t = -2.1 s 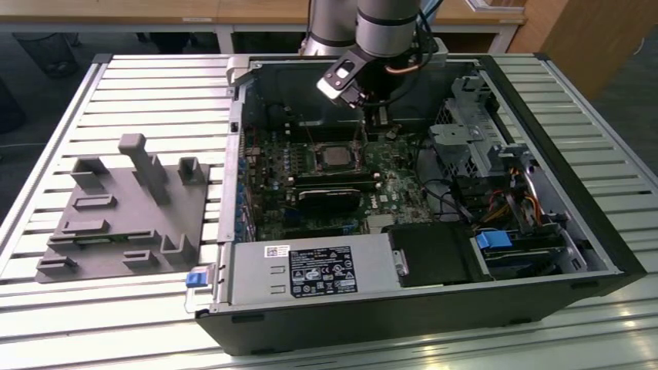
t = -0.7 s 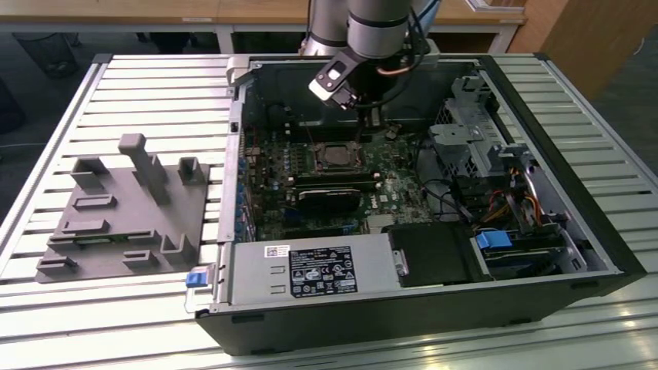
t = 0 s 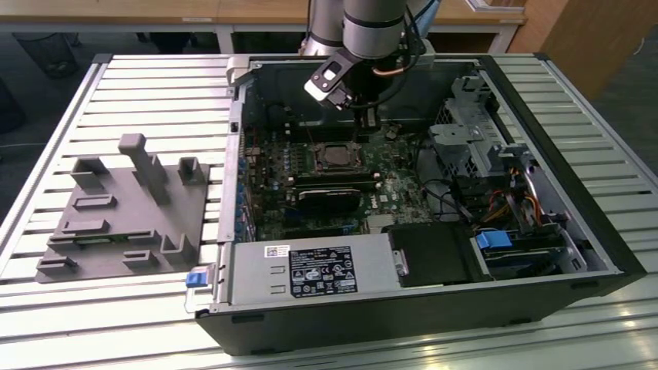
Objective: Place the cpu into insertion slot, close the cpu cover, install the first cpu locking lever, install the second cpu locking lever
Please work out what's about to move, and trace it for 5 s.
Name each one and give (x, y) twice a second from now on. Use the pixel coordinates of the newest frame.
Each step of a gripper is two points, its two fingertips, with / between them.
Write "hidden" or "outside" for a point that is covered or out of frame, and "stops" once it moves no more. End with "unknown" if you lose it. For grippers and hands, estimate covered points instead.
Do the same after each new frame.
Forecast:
gripper: (367, 159)/(367, 159) (365, 160)/(365, 160) (362, 161)/(362, 161) (358, 162)/(358, 161) (355, 162)/(355, 162) (352, 162)/(351, 162) (349, 163)/(348, 162) stops

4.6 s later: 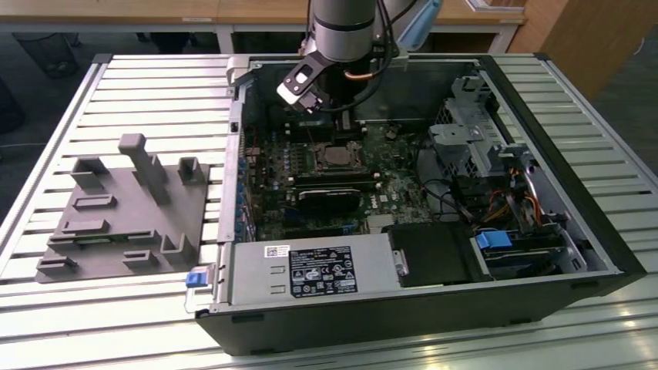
gripper: (346, 163)/(346, 163) (346, 162)/(346, 161) (346, 157)/(346, 156) (346, 150)/(346, 150) (346, 146)/(346, 146) stops

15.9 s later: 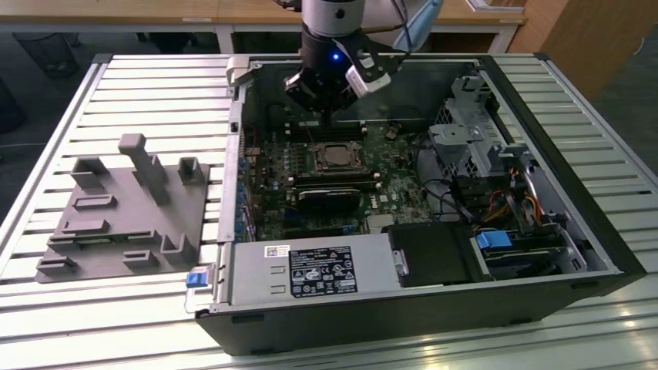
metal cpu locking lever: (309, 135) (309, 135) (309, 135) (309, 135) (309, 135) (309, 135) (310, 134) (311, 134) (315, 134) (320, 135) (325, 136)
gripper: (330, 146)/(329, 146) (324, 147)/(324, 147) (318, 149)/(317, 149) (313, 150)/(313, 150) (307, 151)/(307, 151) (304, 150)/(303, 150) (302, 146)/(301, 146) (303, 145)/(303, 145) (312, 144)/(311, 144) (324, 142)/(324, 142) (331, 142)/(331, 142)

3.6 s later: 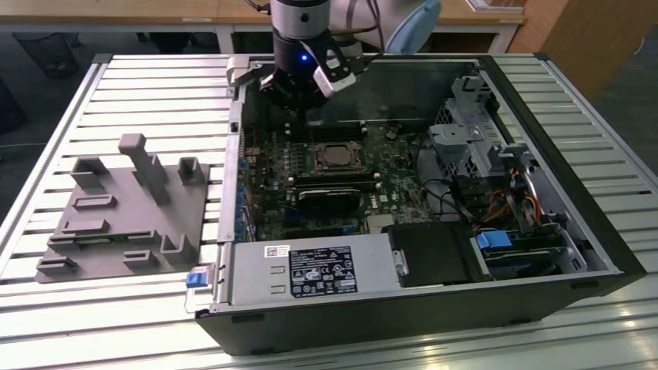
metal cpu locking lever: (311, 134) (316, 134) (321, 135) (325, 136) (330, 137) stops
gripper: (304, 144)/(304, 144) (314, 143)/(314, 143) (326, 142)/(326, 142) (331, 142)/(331, 142) (331, 143)/(331, 143) (332, 143)/(332, 143) (333, 144)/(333, 144) (333, 144)/(333, 144) (334, 145)/(334, 145) (339, 145)/(339, 145) (340, 147)/(340, 147)

